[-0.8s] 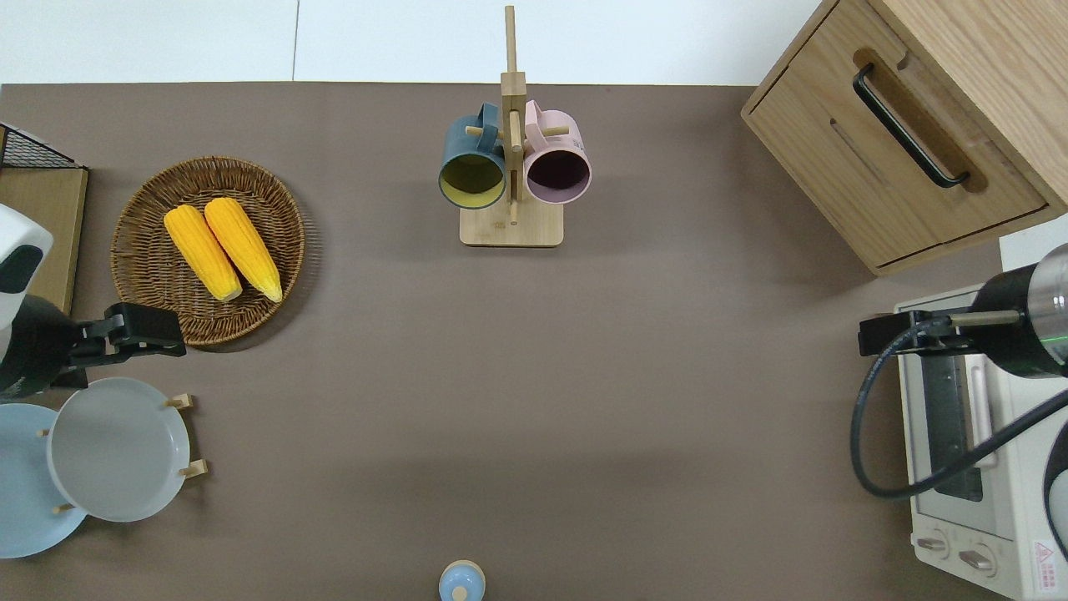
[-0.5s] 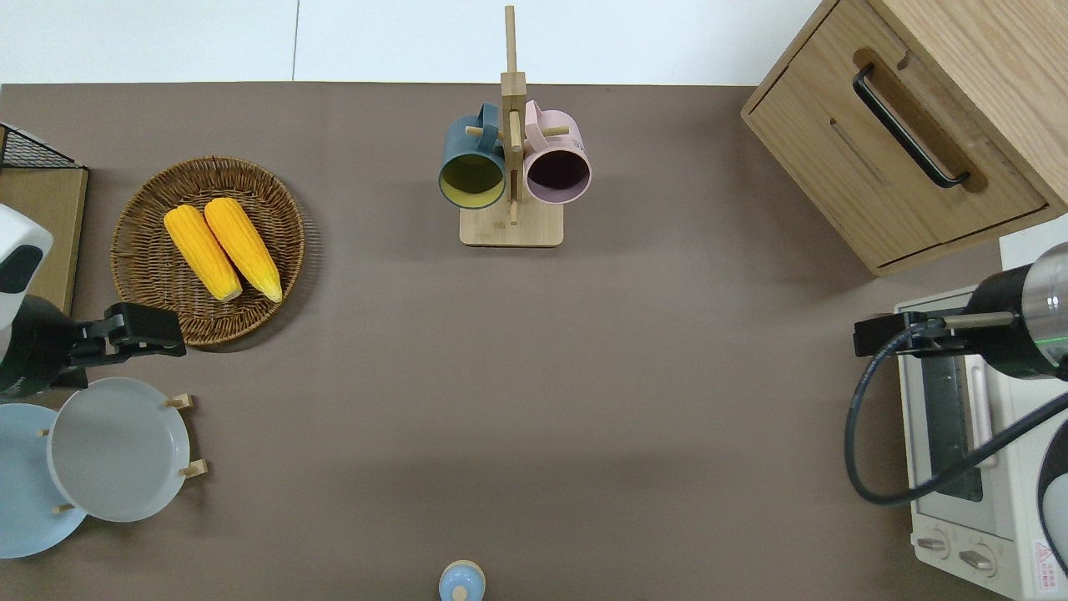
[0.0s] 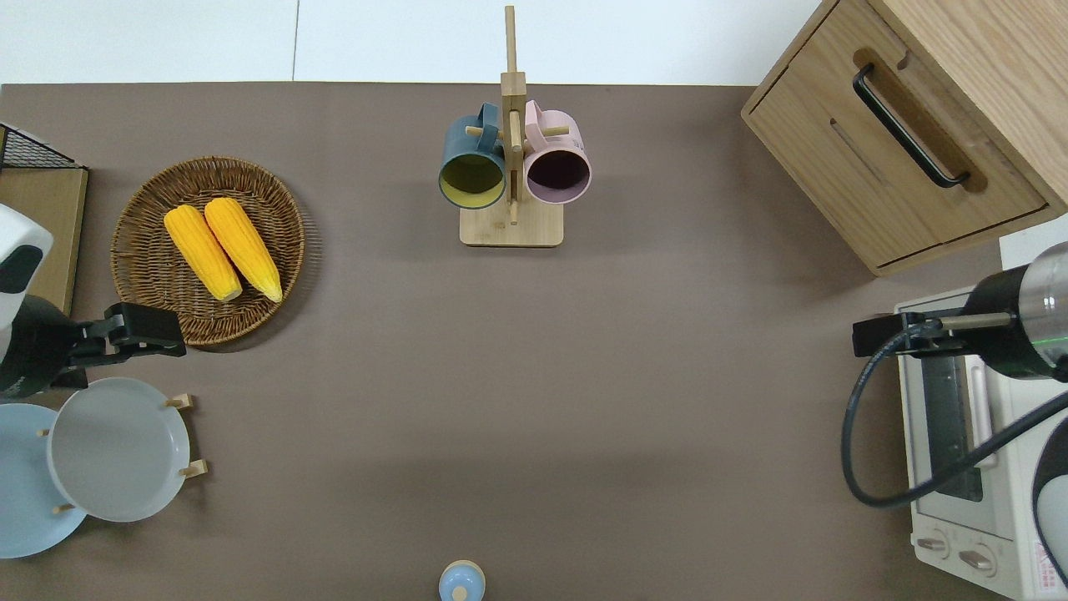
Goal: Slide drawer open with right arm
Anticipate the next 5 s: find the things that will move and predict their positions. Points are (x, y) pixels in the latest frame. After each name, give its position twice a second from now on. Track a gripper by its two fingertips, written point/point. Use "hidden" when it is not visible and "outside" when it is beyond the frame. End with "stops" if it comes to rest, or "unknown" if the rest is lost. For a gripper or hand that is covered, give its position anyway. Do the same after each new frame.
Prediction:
right gripper: (854, 326)/(856, 354) (813, 330)/(816, 357) (932, 325)/(938, 346) (903, 287)/(911, 307) (869, 272)/(878, 285) (862, 252)/(870, 265) (885, 217)/(893, 230) (911, 181)/(918, 193) (940, 147)/(947, 159) (952, 128)/(960, 139) (941, 130)/(950, 140)

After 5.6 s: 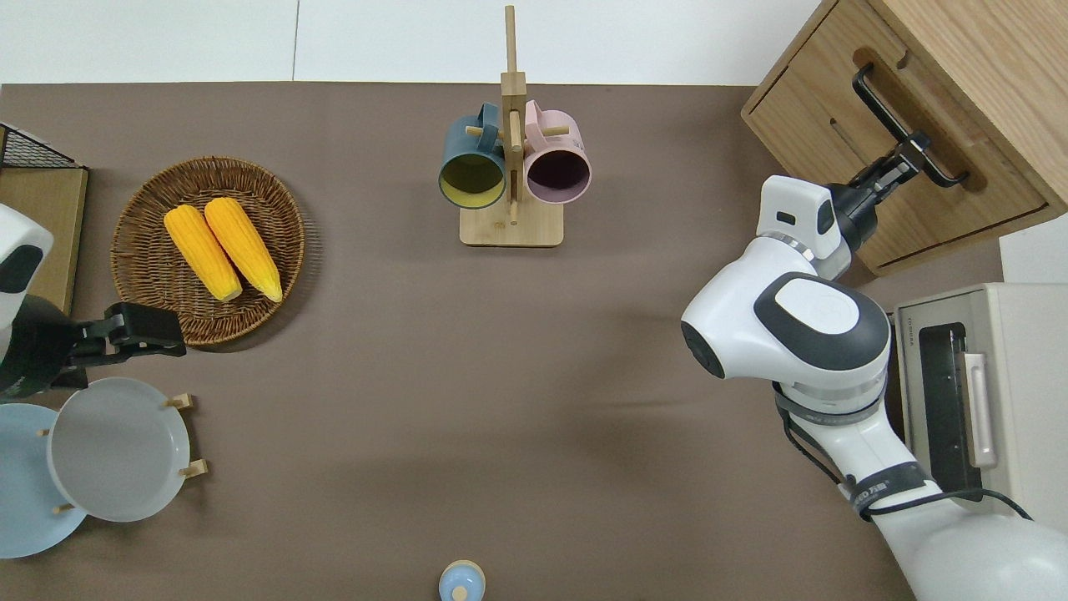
wooden drawer with black handle: (1011, 55) (999, 63) (943, 104) (885, 146) (852, 172) (840, 183) stops
small green packet: hidden hidden (900, 164) (844, 204) (812, 231) (800, 241) stops
right gripper: (916, 140)/(926, 150) (904, 146)/(914, 156) (844, 188)/(854, 198) (783, 232)/(793, 244) (750, 260)/(758, 272) (739, 271)/(747, 285) (737, 274)/(745, 289) (727, 299)/(736, 313) (772, 339)/(779, 359) (754, 351)/(757, 377) (805, 324)/(803, 352)

